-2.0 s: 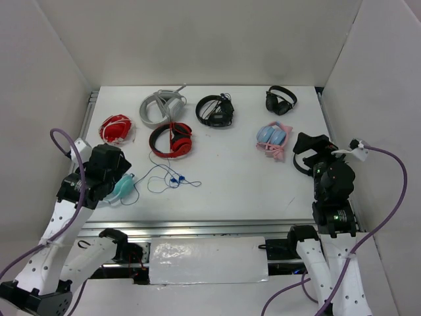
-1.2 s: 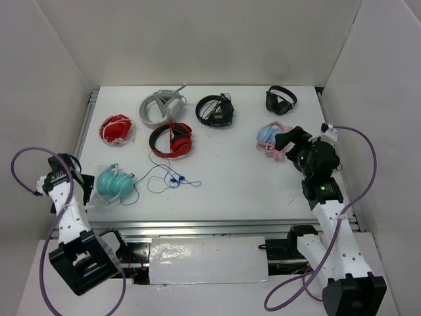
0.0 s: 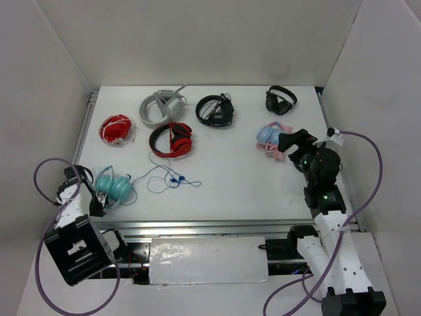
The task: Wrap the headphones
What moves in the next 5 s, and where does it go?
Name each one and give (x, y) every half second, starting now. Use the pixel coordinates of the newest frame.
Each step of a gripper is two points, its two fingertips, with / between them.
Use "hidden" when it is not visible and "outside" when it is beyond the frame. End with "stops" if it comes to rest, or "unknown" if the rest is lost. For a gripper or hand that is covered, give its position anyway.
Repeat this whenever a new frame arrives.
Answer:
teal cat-ear headphones: (113, 187) (113, 180) (158, 151) (204, 160) (217, 166) (218, 167) (218, 163) (217, 163) (214, 163) (211, 160) (221, 143)
blue headphone cable: (164, 179) (164, 178) (173, 180) (179, 181) (181, 182) stops
robot's left gripper: (103, 214)/(106, 204) (104, 199)/(105, 197) (141, 165)/(143, 164) (188, 158)/(191, 159) (195, 156)/(197, 157) (197, 156)/(199, 158) (181, 148)/(199, 157) (185, 151)/(200, 161) (192, 155)/(197, 158) (183, 150)/(195, 153) (162, 161)/(182, 164)
robot's right gripper: (281, 134)/(299, 143) (280, 136)/(298, 145) (257, 144)/(275, 145) (226, 165)/(240, 157) (229, 168)/(241, 157) (229, 167)/(232, 164) (231, 161)/(235, 159) (230, 164)/(231, 160) (227, 163)/(230, 160) (223, 160)/(227, 157) (234, 143)/(239, 143)

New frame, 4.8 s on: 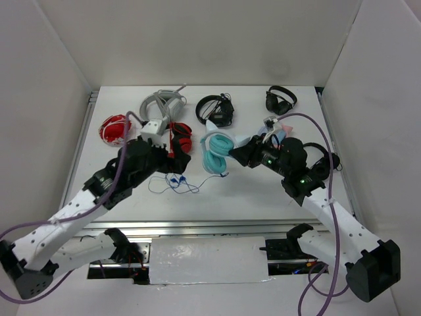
teal cat-ear headphones: (220, 149) (222, 134) (220, 138) (220, 136) (218, 150) (218, 161) (216, 160) (214, 159) (205, 150) (200, 86) (197, 75)
blue headphone cable: (182, 182) (183, 178) (184, 178) (184, 178) (184, 180) (184, 181) (183, 181) (183, 181) (181, 179) (180, 168) (180, 166)
robot's left gripper: (168, 152)/(190, 156) (176, 177)/(196, 182) (194, 158)/(214, 164) (189, 154)/(210, 161) (171, 148)/(194, 156) (182, 146)/(201, 155) (190, 148)/(200, 153) (193, 150)/(197, 151) (181, 143)/(185, 144) (173, 78)/(178, 79) (170, 73)/(175, 73)
robot's right gripper: (230, 150)/(235, 149) (234, 137)/(238, 136) (226, 148)/(230, 147) (229, 140)/(233, 139) (231, 149)/(234, 147) (228, 157)/(231, 156) (226, 156)/(229, 154) (226, 153)/(229, 152) (231, 151)/(242, 140) (225, 183)/(237, 171) (199, 172)/(212, 158)

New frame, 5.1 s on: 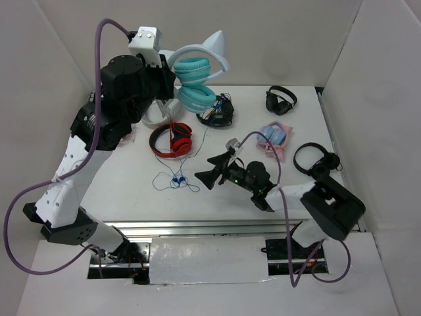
teal cat-ear headphones: (197, 75) (184, 75) (170, 88) (181, 111) (202, 160) (208, 178) (199, 149) (190, 126) (181, 106) (192, 115) (210, 159)
blue headphone cable: (180, 166) (180, 167) (208, 151) (211, 166) (218, 165) (221, 162) (205, 168) (199, 167) (199, 163) (196, 159) (215, 156)
robot's left gripper: (169, 73)/(174, 73) (160, 73)/(165, 74) (147, 86)/(152, 86) (160, 100)/(164, 101) (179, 158)/(182, 160) (187, 169)/(190, 171) (173, 149)/(176, 149) (160, 135)/(163, 135) (160, 114)/(164, 114) (175, 115)/(178, 115) (193, 154)/(196, 155)
robot's right gripper: (195, 173)/(207, 159) (174, 150)/(176, 148) (228, 131)/(228, 131) (241, 144)/(241, 144) (249, 115)/(249, 115) (234, 109)/(234, 109) (219, 148)/(219, 148) (212, 182)/(212, 182) (204, 176)/(205, 176) (199, 164)/(199, 164) (224, 116)/(224, 116)

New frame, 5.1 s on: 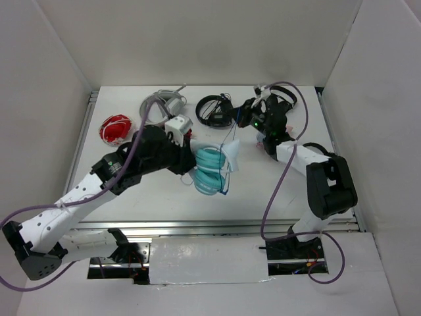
teal cat-ear headphones: (213, 167) (217, 186) (198, 162) (176, 108) (163, 90) (167, 96) (207, 149) (215, 168) (186, 125) (167, 104) (175, 113)
blue headphone cable: (219, 156) (236, 149) (226, 142) (216, 140) (211, 147) (214, 151) (230, 145) (234, 145) (219, 147) (196, 137) (206, 140)
robot's left gripper: (196, 160)/(199, 161) (194, 179)/(197, 181) (173, 162)/(177, 163) (150, 119)/(153, 118) (131, 97)/(135, 96) (149, 106)/(153, 105) (191, 155)/(194, 157) (190, 171)/(193, 172) (157, 130)/(161, 130) (143, 118)/(146, 116) (154, 115)/(157, 115)
robot's right gripper: (229, 110)/(229, 110) (247, 93)/(247, 93) (239, 108)/(239, 108) (224, 159)/(224, 159) (216, 172)/(216, 172) (213, 157)/(213, 157) (224, 103)/(224, 103) (236, 101)/(236, 101) (226, 153)/(226, 153) (212, 182)/(212, 182) (213, 160)/(213, 160)

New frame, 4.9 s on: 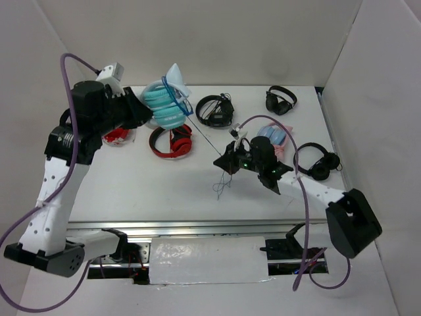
teal cat-ear headphones: (166, 101) (215, 170) (205, 150) (190, 122) (183, 112) (190, 109) (198, 129) (222, 169) (200, 154) (179, 127) (175, 121)
blue headphone cable: (201, 137) (227, 153) (223, 145) (219, 149) (207, 134) (204, 119) (211, 127) (232, 148) (214, 143) (193, 130) (190, 129)
robot's left gripper: (149, 111)/(153, 111) (194, 171)/(197, 173) (188, 175)/(191, 176) (161, 131)/(165, 130) (155, 116)/(159, 115) (172, 114)/(176, 114) (177, 134)/(181, 135) (199, 168)/(202, 170) (172, 158)/(176, 158) (154, 134)/(157, 134) (153, 131)/(156, 130)
robot's right gripper: (214, 162)/(214, 162) (221, 117)/(221, 117) (231, 117)/(231, 117) (222, 159)/(222, 159) (210, 156)/(210, 156) (196, 153)/(196, 153) (202, 120)/(202, 120) (220, 98)/(220, 98) (223, 117)/(223, 117) (212, 160)/(212, 160) (197, 160)/(197, 160)

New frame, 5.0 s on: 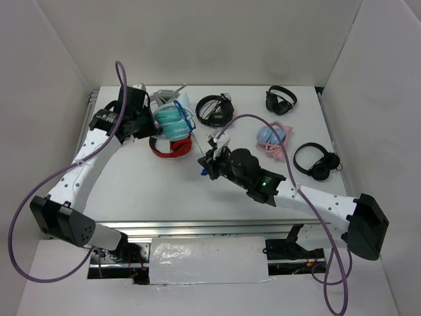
teal cat-ear headphones: (175, 120) (180, 124) (202, 151) (214, 173) (210, 175) (190, 159) (153, 142) (125, 138) (116, 131) (140, 122) (157, 124)
blue headphone cable: (190, 129) (194, 129) (214, 149) (226, 172) (220, 185) (200, 159) (165, 139) (136, 133) (127, 128) (152, 122) (169, 122)
robot's left gripper: (153, 132)/(156, 131) (160, 133)/(163, 132) (182, 156)/(185, 156) (196, 175)/(199, 176) (188, 176)/(191, 177) (169, 170)/(173, 170) (143, 159)/(146, 158) (101, 162)/(104, 160) (105, 155)/(108, 152) (128, 140)/(131, 138) (141, 141)/(144, 140)
robot's right gripper: (199, 160)/(199, 160) (202, 151)/(202, 151) (210, 149)/(211, 147) (226, 170)/(224, 164) (234, 176)/(229, 158) (243, 142)/(259, 127) (249, 136)/(270, 128) (250, 138)/(271, 131) (234, 150)/(251, 139) (191, 170)/(200, 150) (177, 158)/(182, 148)

